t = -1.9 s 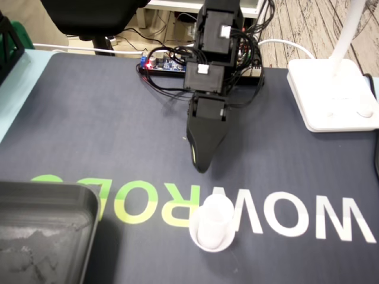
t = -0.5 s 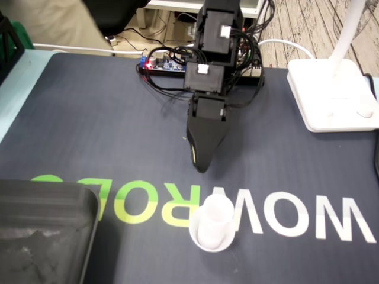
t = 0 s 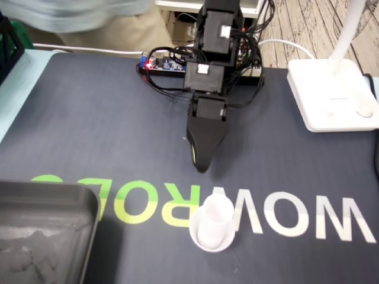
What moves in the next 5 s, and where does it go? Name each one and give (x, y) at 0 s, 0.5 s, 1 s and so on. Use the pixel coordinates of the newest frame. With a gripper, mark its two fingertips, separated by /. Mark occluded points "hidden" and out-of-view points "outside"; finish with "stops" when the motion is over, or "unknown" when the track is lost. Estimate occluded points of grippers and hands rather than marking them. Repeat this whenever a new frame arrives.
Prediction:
black robot gripper: (200, 170)/(203, 172) (200, 170)/(203, 172) (200, 170)/(203, 172) (200, 170)/(203, 172) (200, 170)/(202, 172) (194, 172)/(205, 172) (197, 159)/(238, 157) (201, 153)/(268, 152) (201, 168)/(274, 169) (193, 182)/(252, 184) (190, 194)/(246, 197)

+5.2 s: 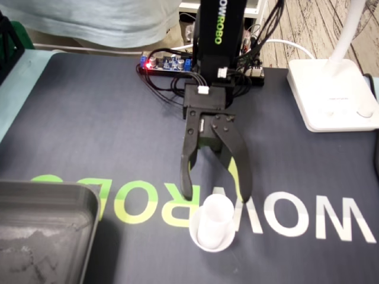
white hourglass-shaped tube: (216, 221) (216, 221) (216, 221) (213, 223) (211, 225) (213, 219) (212, 200) (161, 176) (40, 191) hidden hidden
white paper cup: (212, 229) (212, 229) (212, 229) (211, 234) (210, 239) (212, 232) (213, 222) stops
black robot gripper: (188, 199)/(243, 202) (187, 219)/(245, 222) (189, 244)/(243, 246) (192, 249)/(235, 251) (194, 253)/(228, 256) (200, 249)/(227, 251) (196, 231)/(225, 233) (136, 207)/(160, 211) (0, 219)/(0, 227) outside outside

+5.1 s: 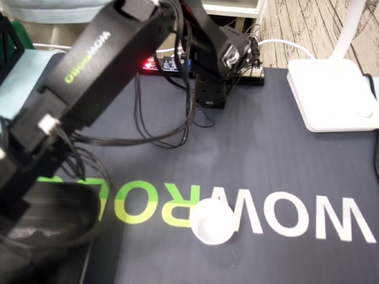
white hourglass-shaped tube: hidden hidden hidden (34, 179) (151, 153) (218, 179) (228, 201) (223, 217) (219, 227) (217, 229) (216, 230)
white paper cup: (213, 222) (213, 222) (213, 222) (213, 222) (213, 222) (213, 222) (213, 222) (212, 226) (212, 232) (212, 235) (212, 236)
black robot gripper: outside outside outside (21, 204)/(25, 190) (124, 183)/(146, 187) (201, 206)/(235, 210) (213, 235)/(243, 238) (209, 253)/(236, 255) (205, 259)/(239, 262) (204, 251)/(253, 254) (204, 219)/(247, 218)

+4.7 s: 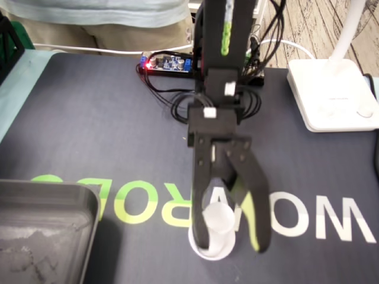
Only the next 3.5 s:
black robot gripper: (204, 248)/(259, 251) (205, 199)/(239, 196) (203, 177)/(214, 175) (201, 172)/(202, 174) stops

